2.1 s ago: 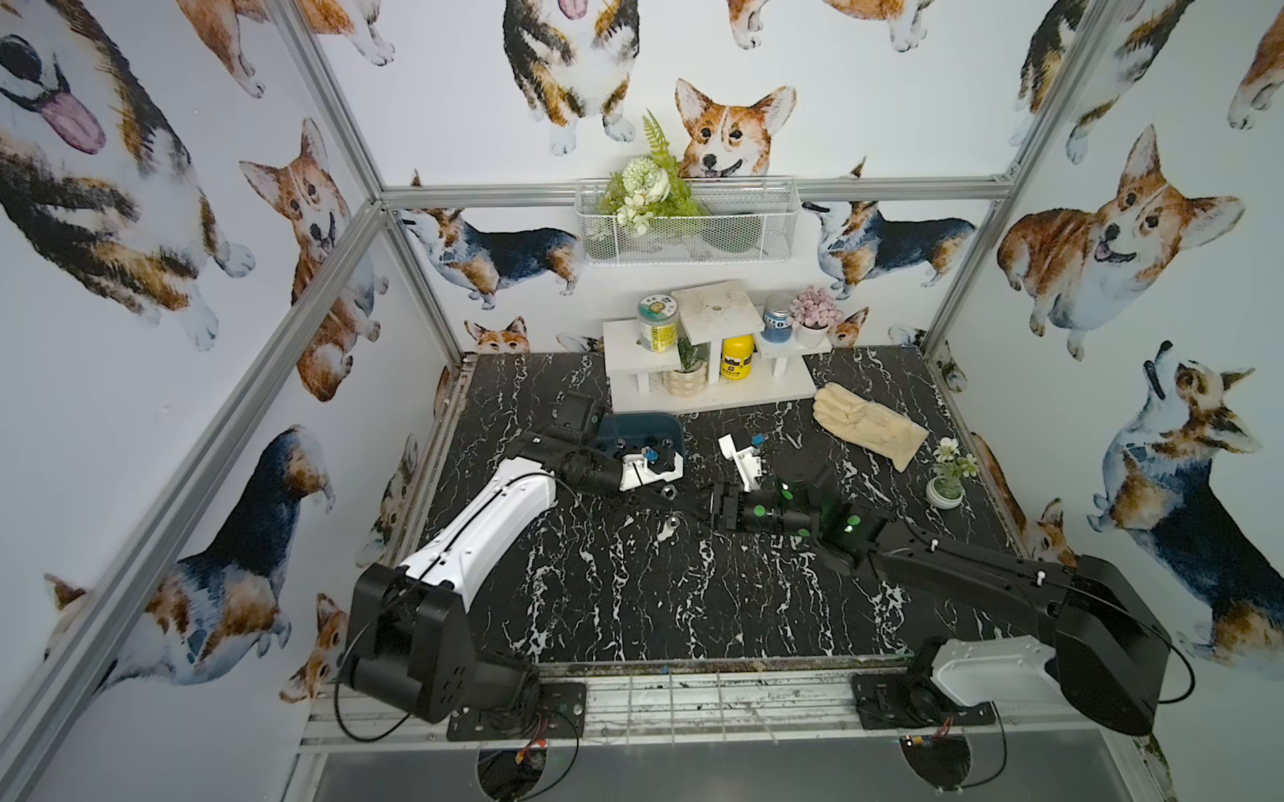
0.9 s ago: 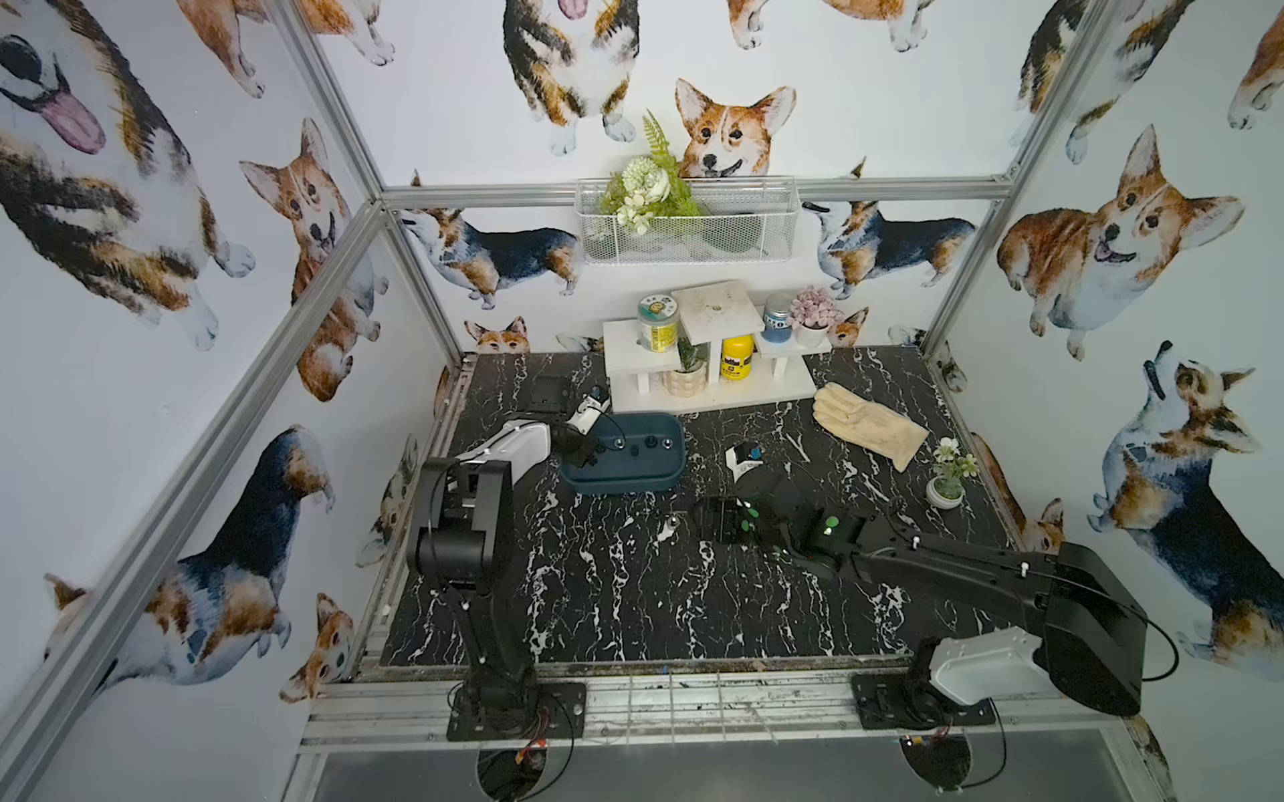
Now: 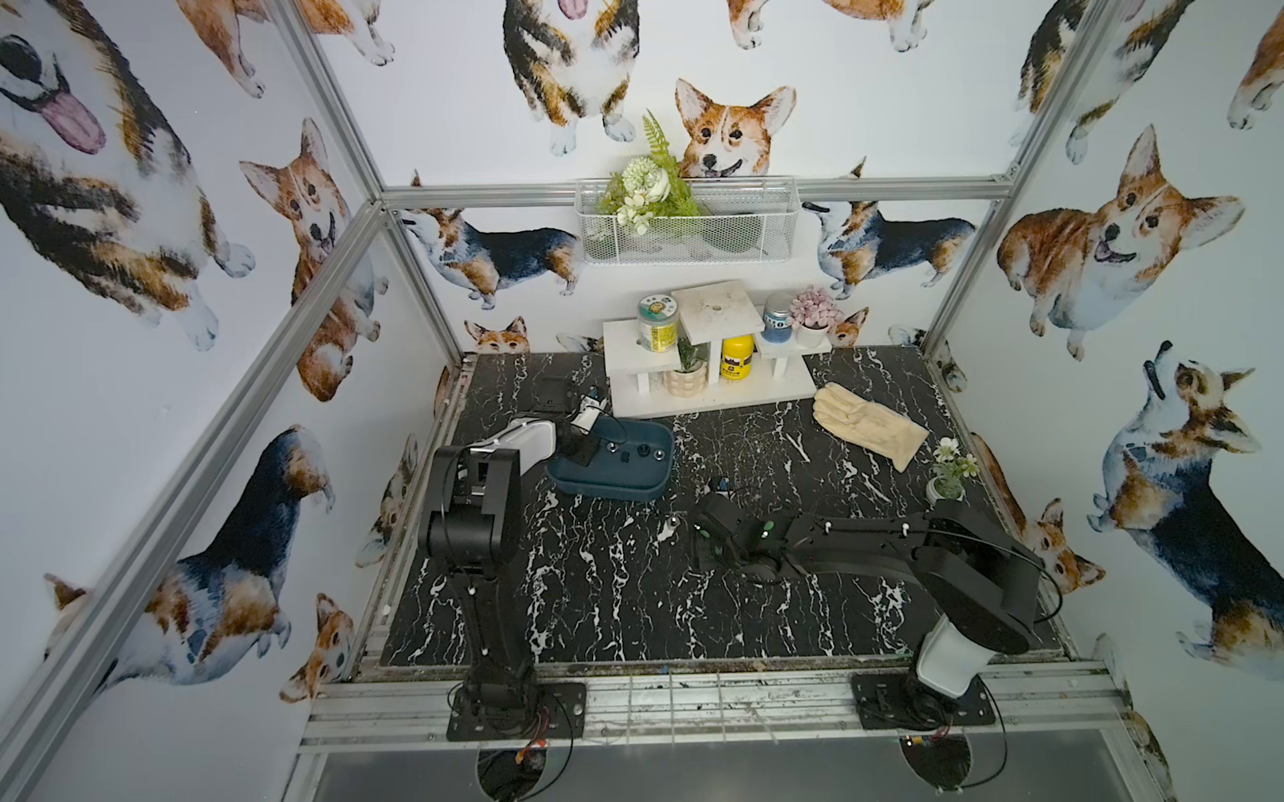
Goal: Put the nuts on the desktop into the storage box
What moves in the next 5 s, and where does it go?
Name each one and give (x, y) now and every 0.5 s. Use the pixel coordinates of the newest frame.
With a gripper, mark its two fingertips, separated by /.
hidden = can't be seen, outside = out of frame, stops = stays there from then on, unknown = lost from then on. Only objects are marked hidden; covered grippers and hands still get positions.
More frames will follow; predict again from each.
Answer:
small black nut: (694, 563) (694, 563) hidden hidden hidden (716, 509) (703, 503) (700, 501) (700, 499) (699, 495) (677, 478)
left gripper: (580, 465)/(592, 457) (581, 463)/(593, 451) (584, 463)/(596, 447) (590, 483)/(604, 463) (600, 513)/(612, 497) (652, 525)/(662, 511) (682, 523)/(688, 507) (697, 516)/(700, 502) (700, 508)/(701, 497) (699, 500)/(699, 493) (676, 480)/(678, 476)
right gripper: (694, 565)/(690, 555) (687, 552)/(684, 546) (668, 519)/(670, 513) (668, 511)/(670, 505) (698, 493)/(700, 487) (716, 511)/(716, 505) (703, 505)/(703, 499) stops

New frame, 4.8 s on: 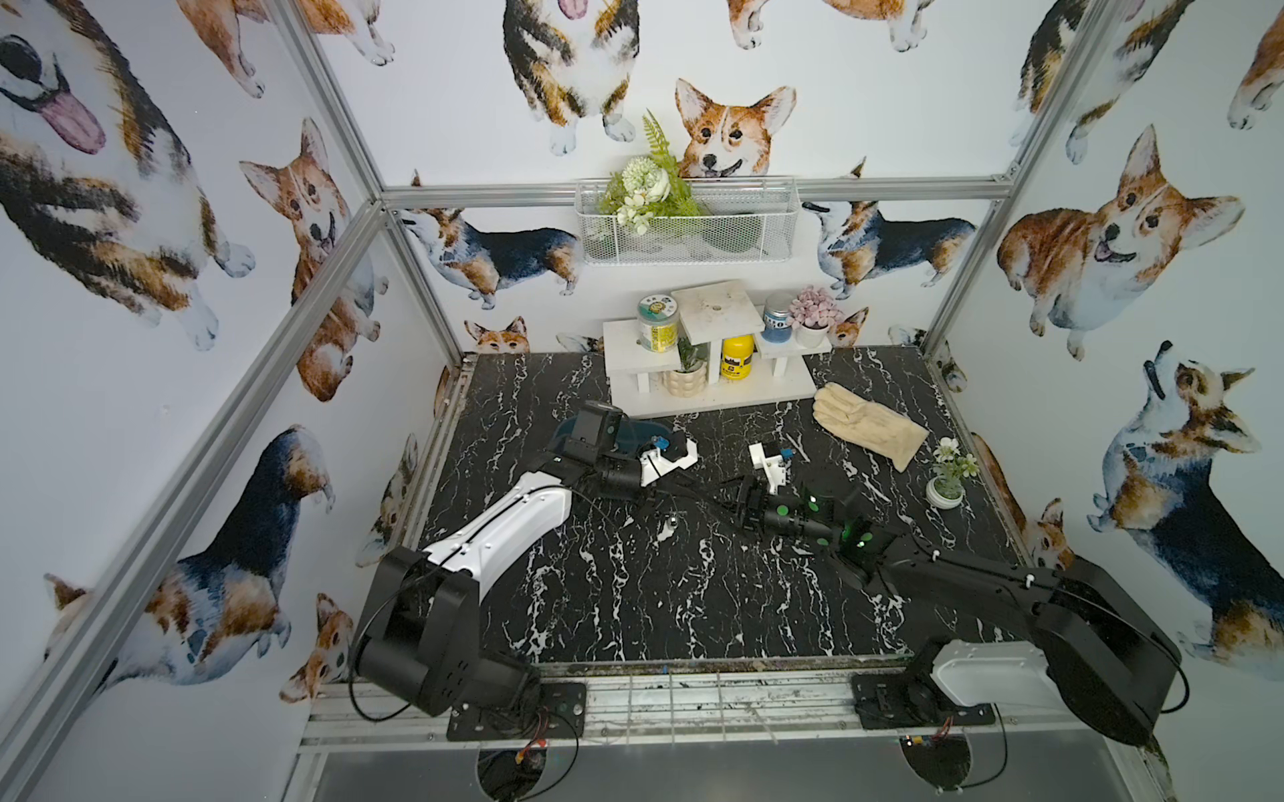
small black nut: (698, 493) (646, 455) (584, 459) (582, 459) (582, 459) (582, 459) (582, 459) hidden hidden hidden hidden
small black nut: (680, 559) (680, 559) (680, 559) (680, 559) (680, 559) (680, 559) hidden hidden hidden (712, 517) (709, 513)
left gripper: (698, 495)/(698, 491) (644, 457)/(648, 453) (582, 461)/(588, 457) (578, 459)/(586, 455) (576, 459)/(590, 453) (576, 457)/(590, 449) (574, 480)/(586, 467) (563, 513)/(575, 497) (588, 526)/(600, 510) (644, 529)/(653, 513) (679, 525)/(686, 510)
right gripper: (704, 507)/(710, 487) (688, 509)/(692, 491) (680, 519)/(684, 501) (676, 521)/(680, 503) (676, 525)/(680, 507) (680, 559)/(676, 548) (652, 519)/(653, 513) (650, 506)/(652, 500) (680, 493)/(682, 487) (703, 510)/(704, 504) (709, 515)/(709, 509)

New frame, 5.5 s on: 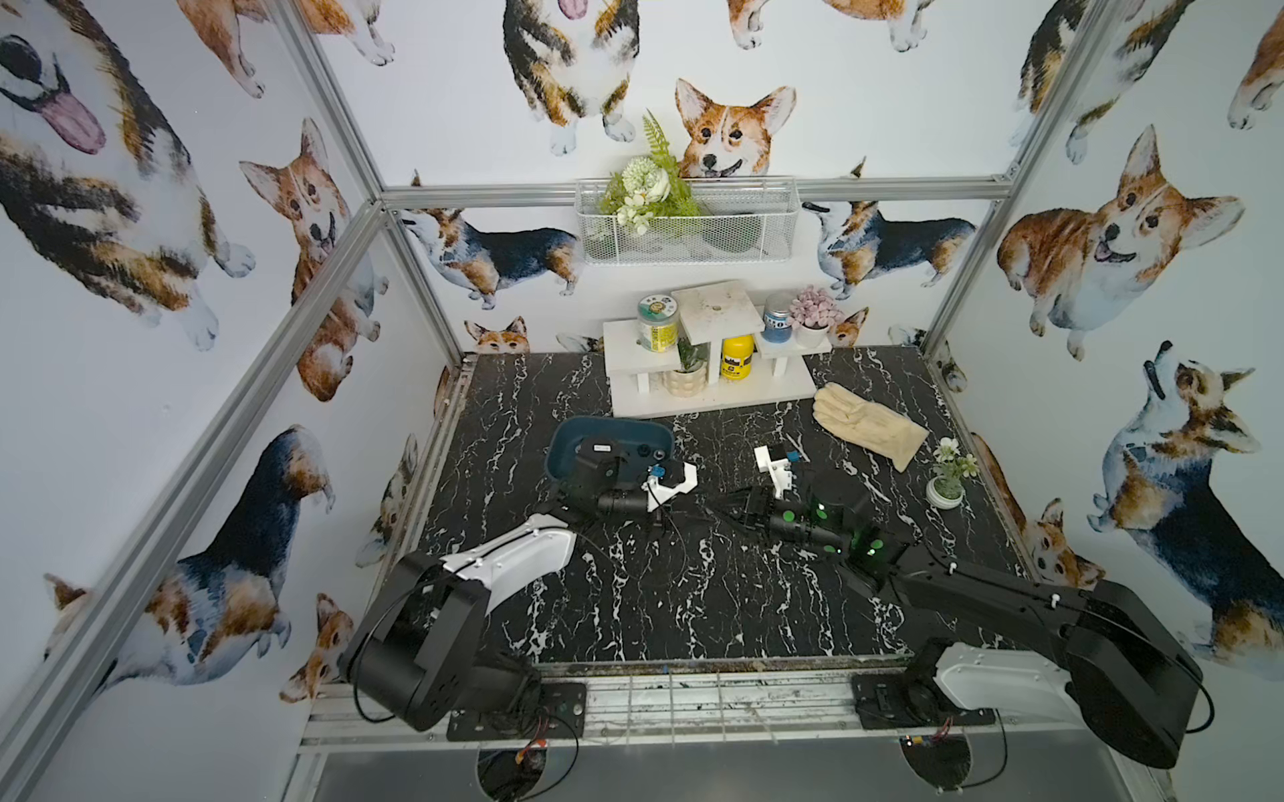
small black nut: (704, 505) (706, 499) (706, 497) hidden hidden hidden hidden hidden (622, 455) stops
left gripper: (696, 519)/(700, 505) (704, 509)/(706, 495) (707, 501)/(708, 494) (697, 490)/(698, 486) (675, 477)/(678, 473) (654, 463)/(659, 459) (639, 458)/(646, 453) (629, 458)/(638, 452) (617, 461)/(629, 452) (595, 472)/(607, 460) (573, 483)/(585, 468)
right gripper: (704, 507)/(704, 501) (706, 501)/(706, 495) (708, 501)/(710, 491) (708, 502)/(712, 489) (707, 502)/(711, 487) (707, 503)/(711, 486) (705, 514)/(708, 498) (704, 535)/(704, 521) (699, 552)/(697, 540) (674, 538)/(674, 529) (650, 525)/(651, 518)

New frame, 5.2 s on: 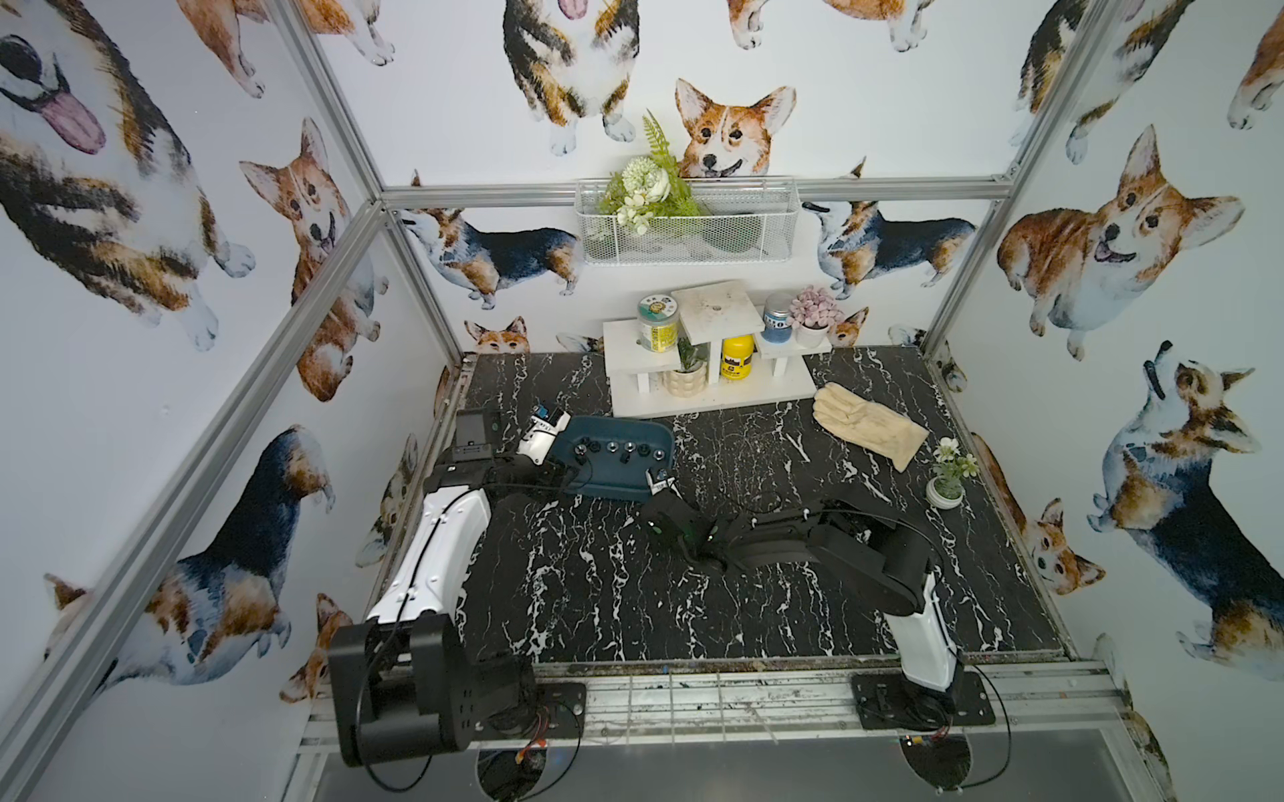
small black nut: hidden hidden (676, 531) (684, 519) (700, 499) (706, 487) (707, 483) (707, 480) (704, 479) hidden hidden
left gripper: (564, 487)/(576, 471) (579, 502)/(590, 486) (604, 521)/(614, 507) (641, 523)/(648, 509) (683, 512)/(687, 496) (705, 500)/(706, 485) (710, 490)/(710, 480) (710, 484)/(710, 478) (693, 477)/(694, 473) (629, 458)/(632, 453) (608, 454)/(613, 448)
right gripper: (640, 519)/(642, 513) (650, 523)/(651, 517) (669, 530)/(669, 524) (684, 521)/(684, 515) (700, 501)/(700, 495) (705, 489)/(706, 483) (705, 486)/(708, 479) (711, 488)/(717, 475) (713, 492)/(722, 472) (685, 496)/(692, 478) (676, 502)/(682, 484)

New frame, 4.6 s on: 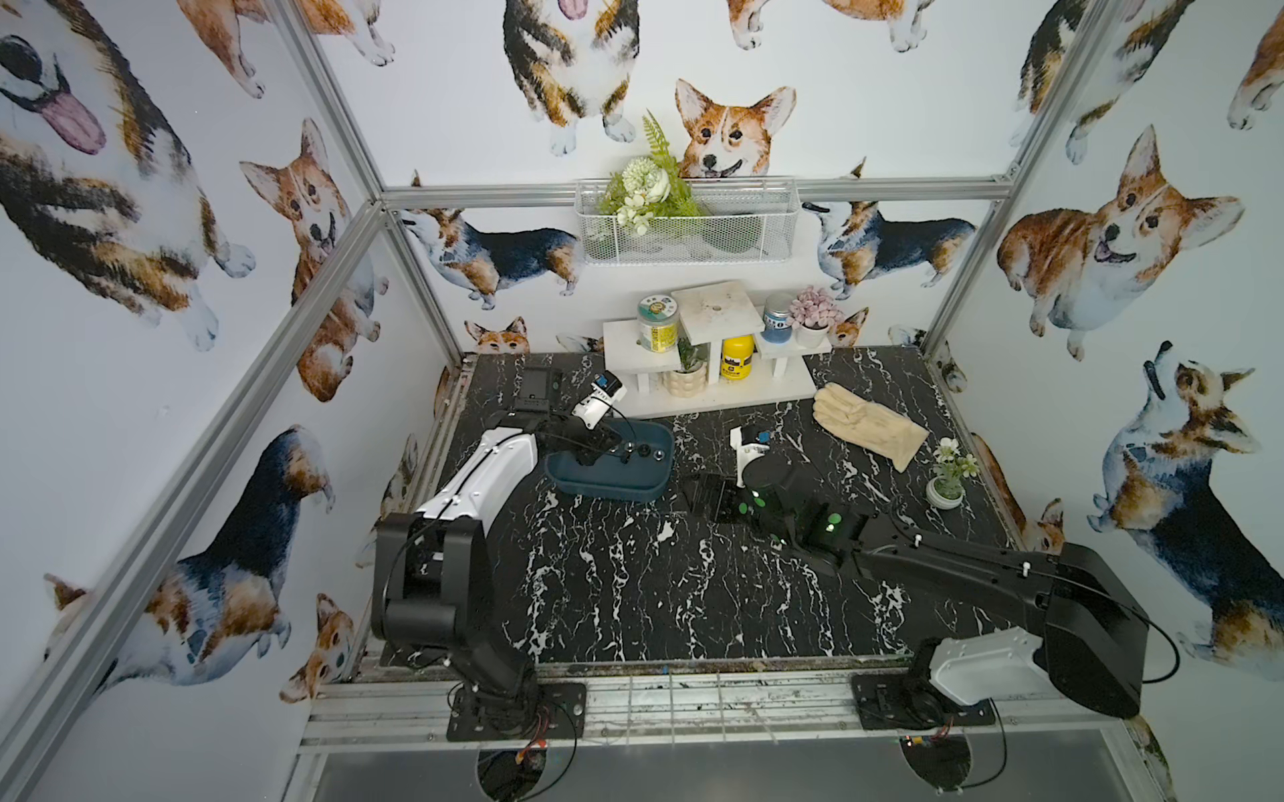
teal storage box: (610, 457) (610, 457) (610, 457) (610, 457) (610, 457) (610, 457) (638, 476) (670, 498) (696, 515) stops
small black nut: hidden hidden hidden (582, 459) (582, 459) (582, 459) (605, 479) (635, 501) (658, 519) stops
small black nut: (622, 455) (622, 455) (622, 455) (622, 455) (622, 455) (622, 455) (651, 474) (681, 496) (706, 513) stops
small black nut: hidden hidden hidden hidden (594, 451) (594, 451) (617, 470) (647, 492) (670, 509) stops
left gripper: (612, 453)/(616, 447) (606, 454)/(612, 448) (600, 454)/(608, 448) (594, 455)/(604, 449) (584, 441)/(596, 433) (530, 465)/(534, 445) (540, 482)/(543, 462) (564, 501)/(564, 481) (582, 512)/(580, 493) (578, 504)/(578, 488) (578, 501)/(578, 485)
right gripper: (678, 497)/(684, 479) (675, 504)/(681, 486) (673, 511)/(677, 493) (670, 517)/(674, 499) (654, 481)/(656, 465) (640, 453)/(648, 441) (699, 473)/(705, 460) (776, 497)/(780, 481) (840, 517)/(842, 499) stops

